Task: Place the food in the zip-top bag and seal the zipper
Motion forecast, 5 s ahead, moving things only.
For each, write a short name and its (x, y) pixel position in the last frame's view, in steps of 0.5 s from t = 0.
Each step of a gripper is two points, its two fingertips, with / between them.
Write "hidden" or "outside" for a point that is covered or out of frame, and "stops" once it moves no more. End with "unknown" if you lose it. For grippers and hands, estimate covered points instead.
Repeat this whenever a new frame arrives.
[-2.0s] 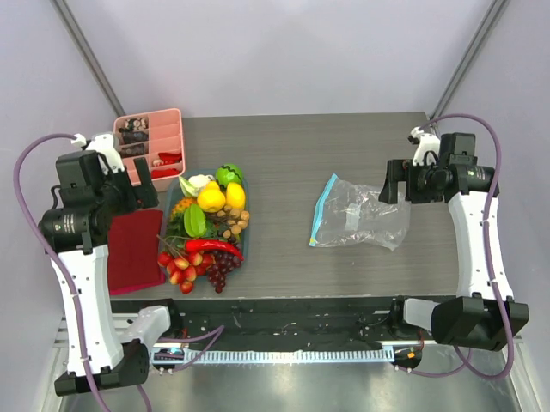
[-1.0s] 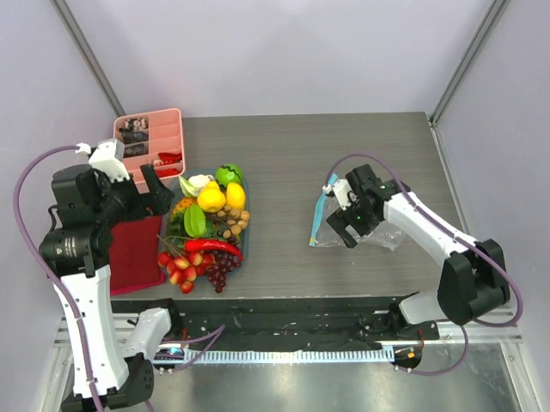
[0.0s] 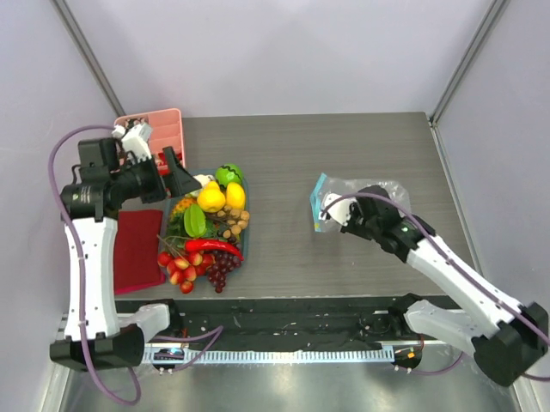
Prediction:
clear zip-top bag with blue zipper: (359, 204) (361, 183) (360, 174) (349, 184) (330, 202) (315, 196) (300, 189) (312, 195) (305, 200) (313, 196) (323, 205)
robot's left gripper: (175, 190)/(201, 184) (241, 176)/(260, 170) (291, 175)/(305, 168) (301, 180)/(309, 175) (298, 186)/(298, 186) (295, 176)/(295, 176) (300, 171)/(300, 171) (306, 177)/(307, 177) (306, 181)/(306, 181) (295, 181)/(295, 181) (269, 192)/(279, 193)
robot's right gripper: (357, 220)/(357, 220) (366, 200)/(367, 200) (362, 200)/(362, 199) (360, 202)/(361, 201) (343, 225)/(358, 190) (320, 215)/(340, 191) (331, 217)/(355, 195) (314, 186)/(328, 181) (313, 195)/(327, 191) (325, 188)/(326, 188) (352, 194)/(352, 194)

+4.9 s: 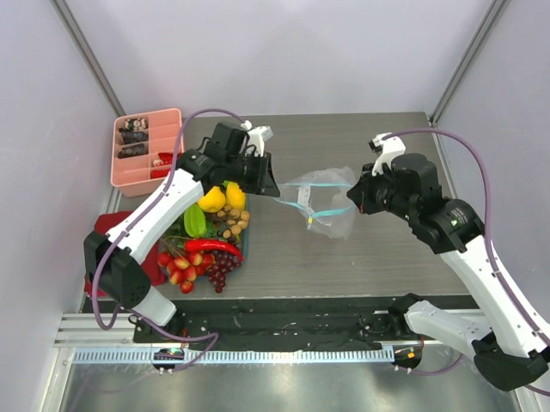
clear zip-top bag with blue zipper: (321, 203) (332, 216) (321, 206) (323, 201) (326, 202) (314, 195) (296, 201) (287, 211) (288, 208) (284, 209) (284, 210)
yellow pear: (211, 197) (211, 197) (211, 197) (211, 198) (211, 198) (211, 197) (232, 159) (290, 170) (281, 182) (289, 214) (293, 220)
robot's left gripper: (274, 192)/(278, 193) (220, 173)/(245, 183) (189, 184)/(219, 187) (192, 196)/(222, 191) (199, 203)/(226, 195) (200, 201)/(222, 196) (216, 161)/(238, 161) (276, 177)/(296, 183) (264, 175)/(285, 186) (240, 170)/(267, 183) (208, 158)/(239, 159)
robot's right gripper: (351, 192)/(351, 192) (349, 206)/(349, 206) (338, 197)/(338, 197) (329, 188)/(329, 188) (327, 188)/(327, 188) (318, 180)/(319, 180) (299, 187)/(299, 187) (298, 191)/(299, 191) (296, 176)/(296, 176) (294, 186)/(294, 186) (299, 188)/(299, 189)

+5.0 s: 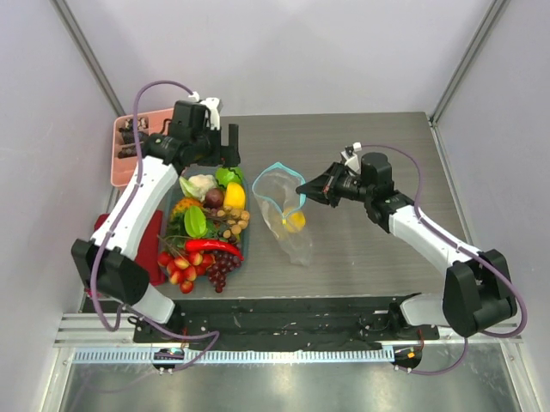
small round green melon: (229, 176) (229, 176) (227, 174) (224, 168) (270, 157) (279, 185) (290, 219) (301, 237) stops
green starfruit: (195, 221) (195, 221) (195, 221) (195, 221) (195, 221) (195, 221) (195, 221) (195, 221) (196, 221) (197, 218) (198, 196)
robot's left gripper: (208, 158)/(239, 160) (209, 167)/(239, 164) (214, 177)/(241, 174) (213, 171)/(237, 168) (256, 146)/(282, 155) (271, 182)/(297, 197) (226, 164)/(253, 178) (180, 213)/(208, 212) (181, 225)/(208, 219) (190, 222)/(209, 217) (185, 193)/(204, 189)

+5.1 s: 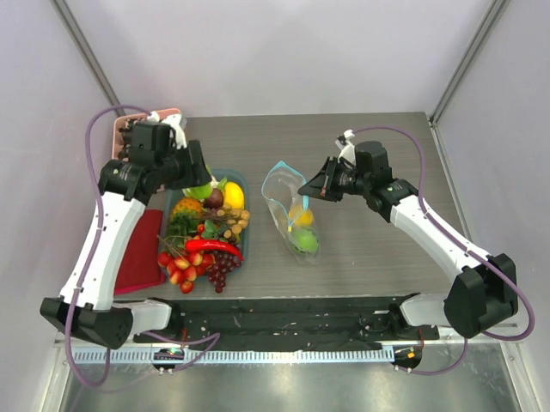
green starfruit: (198, 185) (262, 190) (288, 216) (289, 220) stops
yellow mango: (234, 197) (234, 197) (234, 197) (234, 197) (234, 197) (234, 197) (238, 168) (279, 182) (285, 226) stops
robot's left gripper: (191, 180)/(211, 178) (278, 169)/(296, 178) (264, 182)/(293, 197) (208, 168)/(239, 172) (220, 186)/(247, 189) (227, 192)/(244, 194) (216, 150)/(235, 152) (272, 157)/(292, 164) (231, 164)/(259, 176) (216, 234)/(222, 254) (219, 235)/(220, 253)

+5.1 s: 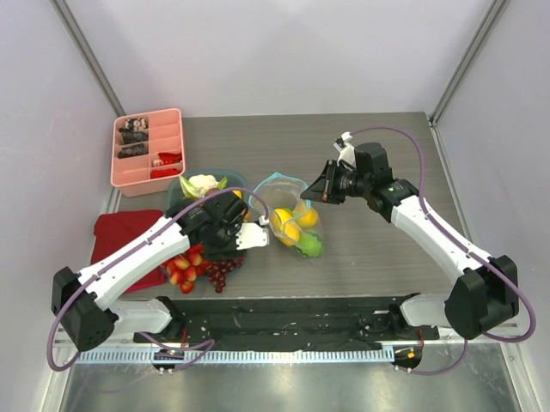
clear zip-top bag with blue zipper: (288, 213) (288, 213) (288, 213) (289, 214) (295, 213) stops
yellow pear: (306, 215) (306, 215) (306, 215) (307, 215) (314, 213) (321, 209) (318, 213) stops
green starfruit: (291, 222) (291, 222) (292, 223) (293, 224) (299, 225) (306, 227) stops
yellow mango: (285, 227) (285, 227) (286, 227) (287, 227) (291, 224) (295, 219) (292, 223) stops
red chili pepper: (213, 247) (214, 243) (243, 204) (284, 171) (302, 200) (315, 215) stops
bunch of dark red grapes: (223, 264) (223, 264) (223, 264) (223, 264) (223, 264) (223, 264) (223, 264) (223, 264) (223, 264) (223, 259) (240, 239)
robot's left gripper: (218, 237)/(219, 255) (214, 234)/(214, 242) (239, 177)/(242, 184) (279, 166)/(285, 168) (281, 201)/(302, 205) (244, 191)/(261, 208) (217, 249)/(230, 267) (218, 257)/(230, 277) (221, 263)/(224, 268) (222, 259)/(222, 260) (227, 246)/(228, 246)
robot's right gripper: (303, 196)/(303, 196) (303, 196)/(304, 196) (303, 196)/(304, 196) (305, 194)/(305, 194) (310, 189)/(310, 189) stops

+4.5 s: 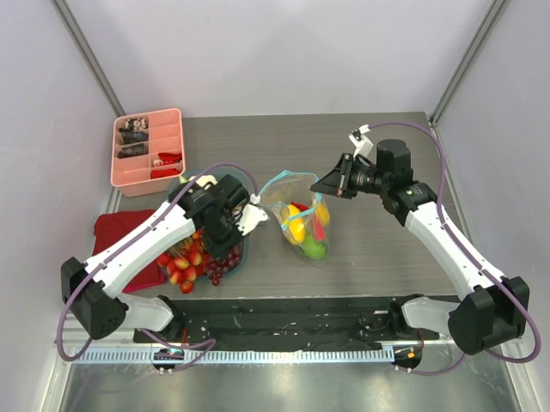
clear zip-top bag with blue zipper: (298, 211) (299, 212) (299, 213) (301, 214) (300, 216) (301, 218) (302, 221) stops
green starfruit: (304, 229) (305, 231) (306, 232) (307, 233) (307, 234) (307, 235) (309, 238) stops
yellow mango: (293, 224) (294, 226) (294, 228) (295, 229) (295, 229) (294, 231) (294, 235) stops
red chili pepper: (314, 219) (314, 220) (315, 221) (315, 221) (315, 222) (316, 222) (318, 224) (320, 225) stops
bunch of dark red grapes: (223, 258) (242, 237) (261, 217) (277, 205) (286, 191) (292, 200) (295, 210) stops
robot's left gripper: (222, 258)/(222, 259) (229, 245)/(229, 245) (251, 213)/(251, 213) (277, 190)/(278, 191) (281, 177)/(281, 177) (292, 189)/(292, 190) (287, 187)/(305, 205) (261, 211)/(264, 238) (232, 194)/(244, 217) (227, 198)/(230, 224) (230, 217)/(230, 223)

